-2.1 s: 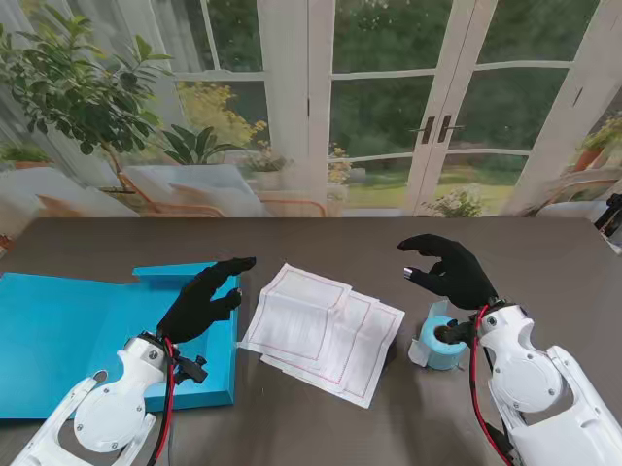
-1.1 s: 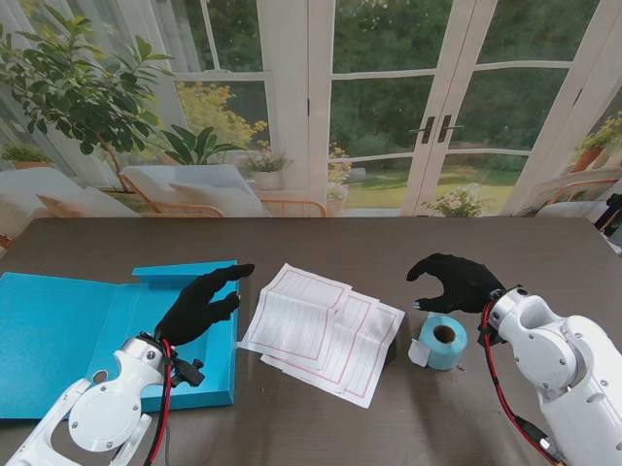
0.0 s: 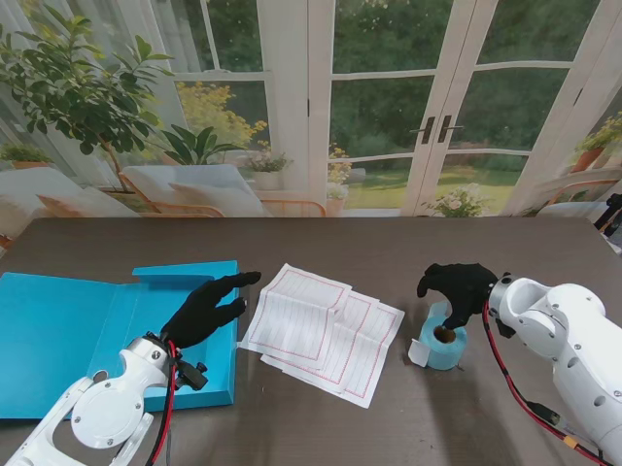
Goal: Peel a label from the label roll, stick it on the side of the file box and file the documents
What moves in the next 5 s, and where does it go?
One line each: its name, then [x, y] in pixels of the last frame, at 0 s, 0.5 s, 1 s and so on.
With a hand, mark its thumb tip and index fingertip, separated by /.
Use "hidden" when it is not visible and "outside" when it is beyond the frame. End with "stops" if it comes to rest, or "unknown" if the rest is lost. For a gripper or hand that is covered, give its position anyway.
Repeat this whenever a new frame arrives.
light blue label roll: [442, 343] [442, 342] [442, 341] [442, 341] [440, 343] [438, 343] [433, 334] [422, 318] [402, 297] [380, 289] [376, 289]
small white label: [419, 353] [419, 352] [419, 350] [417, 349] [413, 347] [411, 348] [407, 335] [397, 311] [377, 289] [356, 281] [351, 282]
left: [245, 302]/[261, 276] [245, 302]/[261, 276] [245, 303]/[261, 277] [245, 303]/[261, 278] [245, 304]/[261, 279] [245, 304]/[261, 281] [248, 304]/[265, 282] [259, 302]/[277, 281] [288, 296]/[307, 278] [311, 296]/[330, 275] [316, 297]/[336, 274]
right: [444, 327]/[420, 295] [442, 329]/[422, 302] [440, 331]/[424, 310] [439, 333]/[425, 315] [437, 335]/[423, 318] [436, 336]/[420, 317] [433, 328]/[419, 306] [425, 313]/[419, 287] [407, 292]/[401, 264] [387, 285]/[379, 254] [382, 285]/[374, 255]

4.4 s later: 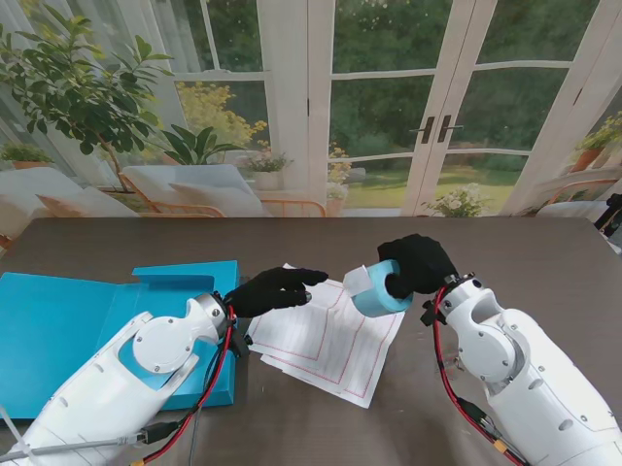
small white label: [357, 281] [352, 281] [348, 282] [347, 283] [348, 283] [347, 286] [346, 294] [345, 296] [346, 290] stops
left: [310, 296]/[328, 276] [315, 297]/[335, 274] [321, 297]/[342, 272] [324, 297]/[345, 272] [328, 297]/[347, 273] [331, 297]/[348, 275] [333, 296]/[347, 278] [337, 299]/[345, 281] [341, 303]/[343, 279] [338, 303]/[341, 279] [334, 297]/[340, 278]
right: [388, 284]/[380, 253] [383, 285]/[375, 255] [378, 286]/[369, 257] [377, 286]/[369, 257] stops

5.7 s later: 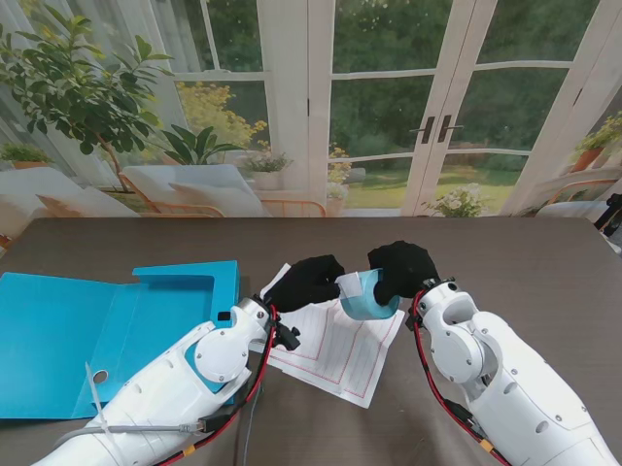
small white label: [349, 285] [351, 286] [352, 286] [349, 288] [348, 289] [347, 290] [347, 291] [345, 290] [345, 289] [344, 287] [333, 284]
left: [339, 290]/[344, 273] [340, 291]/[345, 276] [334, 290]/[345, 276] [335, 291]/[347, 276] [341, 294]/[348, 277] [342, 295]/[346, 280] [344, 298]/[345, 282] [343, 297]/[343, 282] [343, 294]/[343, 281] [342, 292]/[342, 279] [333, 290]/[331, 273]

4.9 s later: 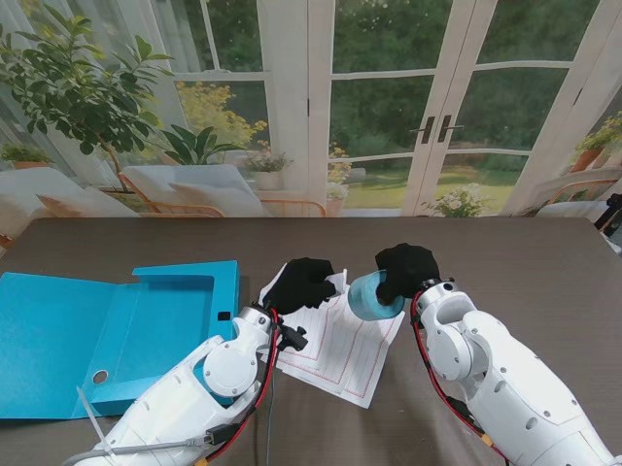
light blue label roll: [376, 295] [398, 299] [422, 303] [436, 305] stops
small white label: [335, 283] [319, 287] [303, 292] [293, 295] [293, 297] [293, 296] [294, 294] [300, 288] [306, 284] [310, 285] [311, 287]
left: [335, 289]/[333, 273] [320, 293]/[318, 277] [304, 297]/[302, 281] [294, 301]/[292, 284] [294, 303]/[292, 286] [294, 302]/[292, 286] [294, 293]/[298, 282] [300, 288]/[303, 277] [306, 285]/[308, 274] [309, 286]/[312, 275] [307, 289]/[313, 277]
right: [379, 293]/[378, 264] [401, 296]/[400, 268] [423, 299]/[423, 272] [436, 300]/[437, 275] [435, 299]/[434, 277] [434, 295]/[438, 270] [393, 269]/[399, 251] [352, 285]/[366, 269] [316, 295]/[336, 284] [297, 293]/[324, 288] [296, 287]/[322, 286]

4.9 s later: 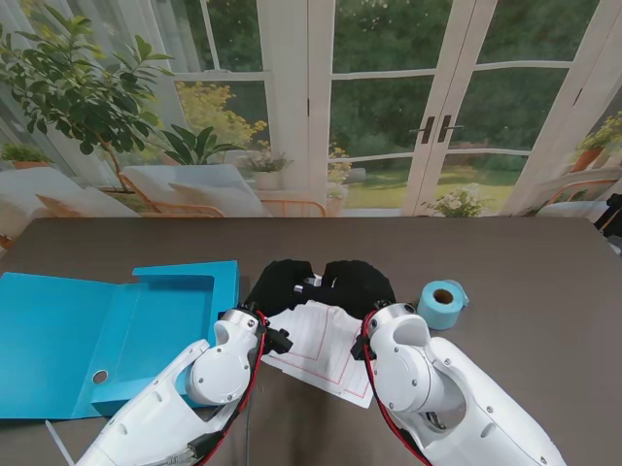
right: [295, 288]/[322, 286] [299, 283]/[321, 285] [305, 283]/[322, 285] [303, 285]/[321, 288] [308, 292]/[322, 287] [319, 306]/[324, 287] [311, 310]/[320, 293] [309, 315]/[318, 285] [310, 303]/[319, 277] [317, 297]/[328, 281] [317, 295]/[328, 283]

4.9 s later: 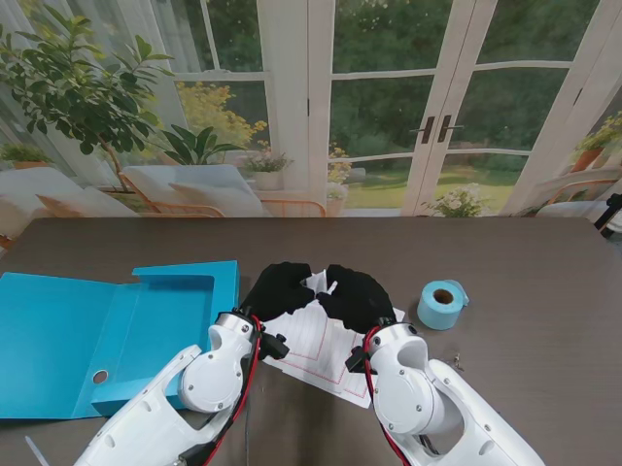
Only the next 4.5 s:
small white label: [317, 284] [316, 284] [315, 284] [314, 287] [313, 293] [313, 294] [313, 296] [317, 296] [325, 292] [330, 290]
left: [314, 293]/[311, 276] [313, 296]/[310, 276] [313, 299]/[310, 277] [311, 303]/[308, 280] [311, 305]/[308, 284] [310, 305]/[308, 285] [309, 305]/[307, 286] [303, 297]/[311, 285] [255, 293]/[256, 282] [211, 310]/[220, 293]
right: [317, 295]/[328, 283] [316, 293]/[328, 283] [316, 291]/[328, 282] [316, 292]/[326, 285] [313, 291]/[325, 285] [312, 294]/[324, 284] [312, 297]/[324, 283] [318, 296]/[328, 282] [325, 292]/[335, 278] [329, 290]/[339, 276]

